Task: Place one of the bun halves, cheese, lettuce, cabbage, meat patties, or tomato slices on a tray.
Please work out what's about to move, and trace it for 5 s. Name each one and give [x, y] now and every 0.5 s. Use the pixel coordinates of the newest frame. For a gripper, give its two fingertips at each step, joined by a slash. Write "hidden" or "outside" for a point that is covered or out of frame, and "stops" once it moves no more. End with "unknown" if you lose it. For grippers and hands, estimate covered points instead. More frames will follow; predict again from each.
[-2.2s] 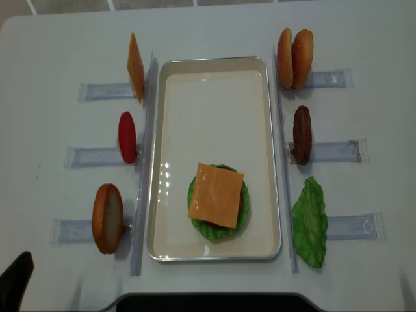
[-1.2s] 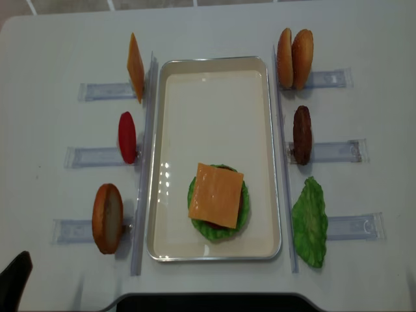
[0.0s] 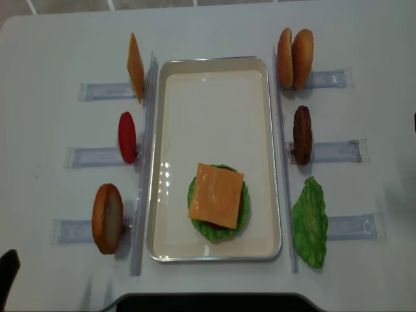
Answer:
left gripper: [12, 250]/[18, 261] [11, 250]/[16, 261] [9, 249]/[14, 261] [6, 249]/[11, 261] [4, 249]/[9, 261] stops
right gripper: outside [406, 37]/[415, 37] outside outside outside [291, 16]/[325, 16] [279, 27]/[312, 27] [272, 31]/[303, 30] [270, 37]/[301, 36] [269, 46]/[300, 44] [269, 51]/[299, 49]

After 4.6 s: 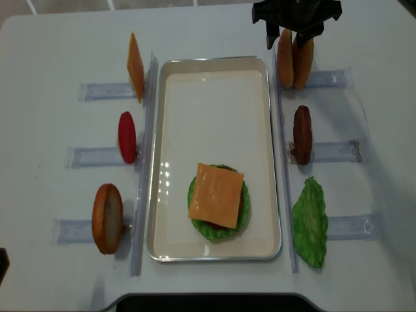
sesame top bun half: [285, 58] [285, 58] [285, 58] [285, 58] [285, 57] [285, 56] [286, 49] [288, 41] [283, 38] [263, 44] [234, 78]
right gripper: [269, 49]/[300, 47] [268, 52]/[299, 50] [267, 55]/[297, 53] [269, 53]/[294, 52] [276, 52]/[291, 50] [279, 52]/[290, 50] [281, 42]/[292, 40] [283, 32]/[295, 31] [279, 27]/[291, 27] [261, 33]/[273, 35] [236, 66]/[248, 70]

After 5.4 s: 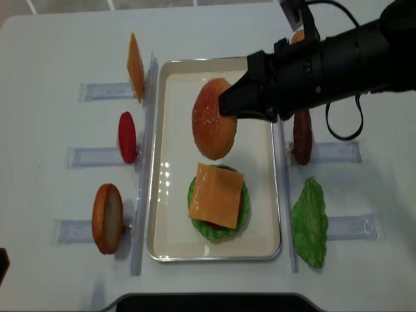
sesame top bun half: [214, 119] [214, 138] [214, 157] [213, 176] [214, 181] [214, 182] stops
right gripper: [220, 106]/[231, 111] [220, 126]/[230, 130] [220, 146]/[230, 150] [220, 166]/[229, 169] [220, 171]/[229, 174] [220, 172]/[230, 175] [221, 171]/[231, 175] [222, 171]/[231, 175] [222, 172]/[231, 176] [222, 174]/[234, 179] [222, 174]/[237, 181]

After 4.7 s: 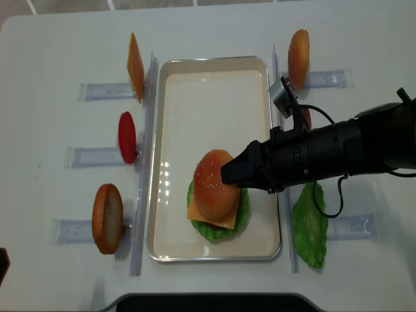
right gripper: [222, 175]/[235, 181] [223, 172]/[238, 181] [226, 175]/[241, 181] [229, 177]/[244, 181] [231, 166]/[246, 169] [234, 142]/[251, 146] [248, 127]/[266, 128] [268, 112]/[289, 111] [301, 103]/[322, 99] [342, 102]/[363, 97] [382, 103]/[403, 97]

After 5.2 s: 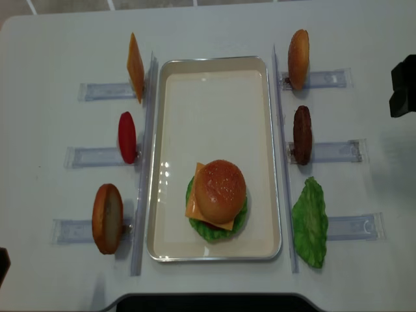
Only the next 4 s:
right gripper: [392, 112]/[413, 108] [413, 144]/[415, 140] outside outside outside outside outside outside outside

